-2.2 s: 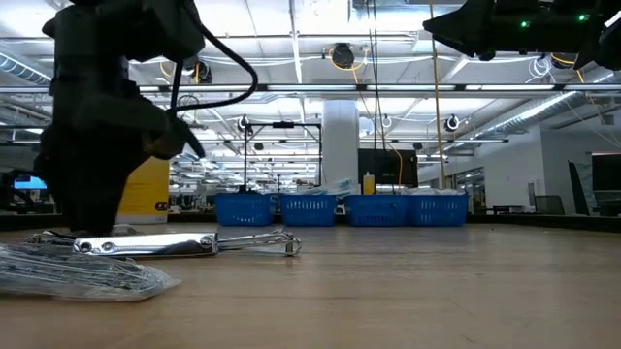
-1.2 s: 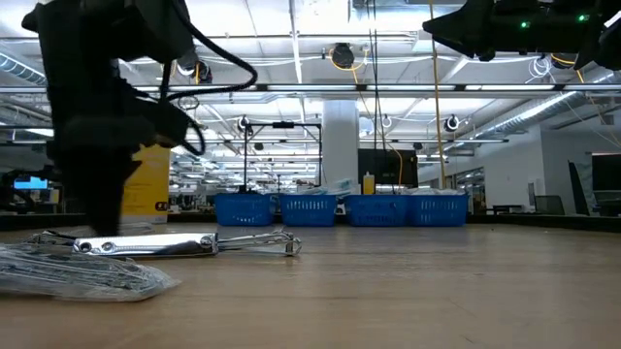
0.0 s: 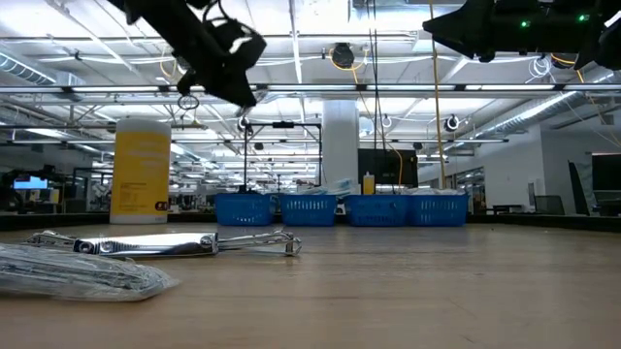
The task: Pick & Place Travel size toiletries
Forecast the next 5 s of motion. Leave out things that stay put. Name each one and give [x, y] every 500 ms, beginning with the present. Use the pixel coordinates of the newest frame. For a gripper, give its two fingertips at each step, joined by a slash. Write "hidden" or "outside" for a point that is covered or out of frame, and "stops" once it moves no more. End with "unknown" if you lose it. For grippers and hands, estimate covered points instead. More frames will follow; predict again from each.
small plastic-wrapped toiletry: [254, 101] [246, 155] hidden hidden hidden hidden hidden hidden hidden hidden hidden
small silver nail clipper: [70, 240] [70, 240] [70, 240] [70, 240] [70, 240] [70, 240] [70, 240] [66, 241] [128, 236] [167, 209] [239, 99]
robot's left gripper: [254, 105]/[256, 104] [247, 156]/[250, 155] [249, 192]/[251, 192] [245, 192]/[256, 192] [265, 149]/[272, 146] [205, 132]/[188, 114] [75, 211]/[45, 204] [88, 260]/[71, 264] [126, 253]/[123, 255] [173, 218]/[172, 219] [239, 104]/[240, 103]

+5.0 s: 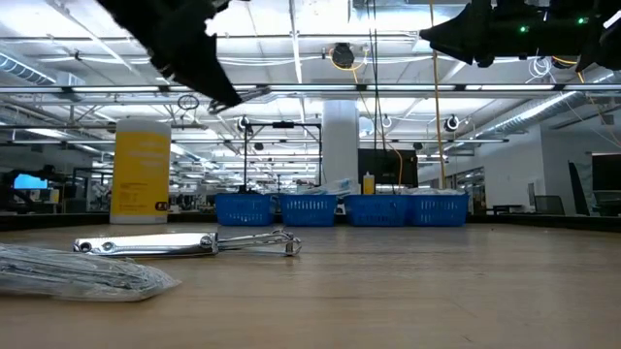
small silver nail clipper: [239, 99] [241, 119] [243, 139] [245, 170] [246, 172] hidden hidden hidden hidden hidden hidden
robot's left gripper: [239, 104]/[240, 103] [257, 110]/[259, 110] [247, 140]/[249, 140] [252, 165]/[255, 165] [249, 169]/[254, 169] [244, 170]/[257, 170] [283, 152]/[289, 147] [207, 143]/[187, 128] [151, 222]/[122, 221] [147, 265]/[127, 269] [129, 274]/[128, 274]
robot's right gripper: [424, 40]/[432, 48] [424, 40]/[432, 48] [424, 40]/[432, 49] [424, 44]/[431, 52] [423, 45]/[431, 54] [423, 46]/[430, 55] [423, 46]/[430, 55] [423, 47]/[431, 55] [423, 49]/[430, 58] stops

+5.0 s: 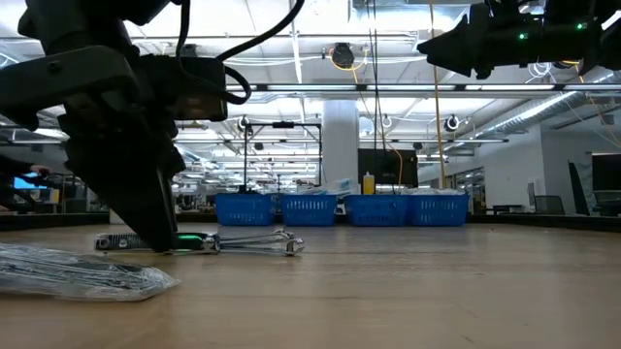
large chrome nail clipper: [157, 242] [209, 128] [247, 79] [251, 111] [251, 166] hidden hidden hidden hidden hidden hidden
robot's left gripper: [129, 274]/[128, 274] [198, 141]/[198, 141] [262, 60]/[263, 60] [255, 107]/[255, 107] [257, 169]/[258, 169] [258, 183]/[261, 183] [257, 183]/[262, 183] [302, 157]/[303, 154] [271, 140]/[262, 138] [290, 114]/[286, 109] [284, 149]/[270, 142]

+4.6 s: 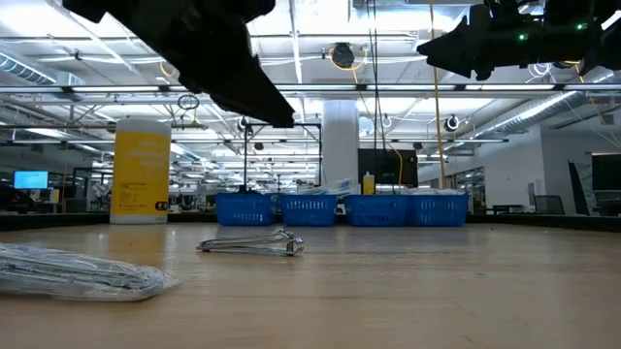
silver lever nail clipper: [250, 243] [250, 243] [250, 243] [255, 222] [263, 187] [274, 99] [259, 94] [247, 163] hidden hidden hidden
robot's left gripper: [292, 118]/[290, 112] [279, 162]/[260, 159] [275, 242]/[249, 255] [269, 257]/[252, 265] [276, 244]/[272, 246] [303, 73]/[303, 72] [266, 89]/[270, 88] [255, 163]/[260, 162] [255, 182]/[264, 181] [258, 185]/[280, 184] [310, 172]/[321, 168]

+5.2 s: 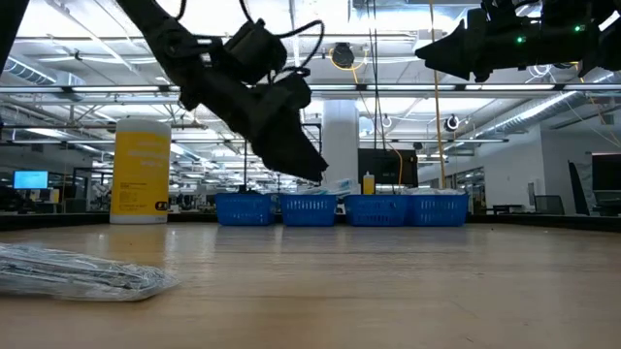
clear packet of metal tools: [78, 272] [78, 272] [78, 272] [78, 272] [79, 272] [86, 268] [92, 266] [161, 254] [248, 93] [281, 67] [268, 140]
robot's left gripper: [322, 175]/[325, 166] [226, 223]/[176, 218] [130, 213]/[34, 197] [88, 205]/outside [59, 298]/outside [61, 295]/outside [89, 295]/outside [108, 286]/[99, 290] [263, 73]/[260, 71] [284, 74]/[285, 73] [270, 131]/[271, 130]

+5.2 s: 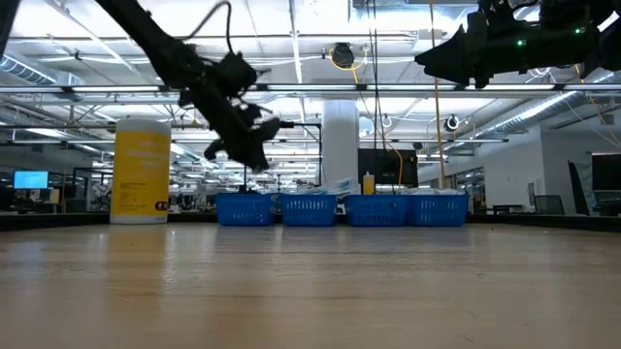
clear packet of metal tools: [260, 171] [256, 192] hidden hidden hidden hidden hidden hidden hidden hidden hidden
robot's left gripper: [266, 166]/[268, 165] [264, 189]/[267, 188] [270, 192]/[277, 187] [252, 196]/[261, 193] [252, 142]/[259, 139] [197, 42]/[196, 33] [149, 75]/[146, 65] [164, 104]/[162, 96] [164, 105]/[163, 98] [165, 101]/[163, 94] [165, 100]/[163, 93]
robot's right gripper: [420, 63]/[427, 72] [420, 64]/[427, 72] [420, 64]/[427, 72] [420, 64]/[427, 72] [420, 65]/[427, 73] [423, 69]/[430, 77] [450, 57]/[451, 70] [476, 65]/[469, 83] [491, 65]/[477, 85] [481, 92]/[470, 107] [480, 102]/[470, 117]

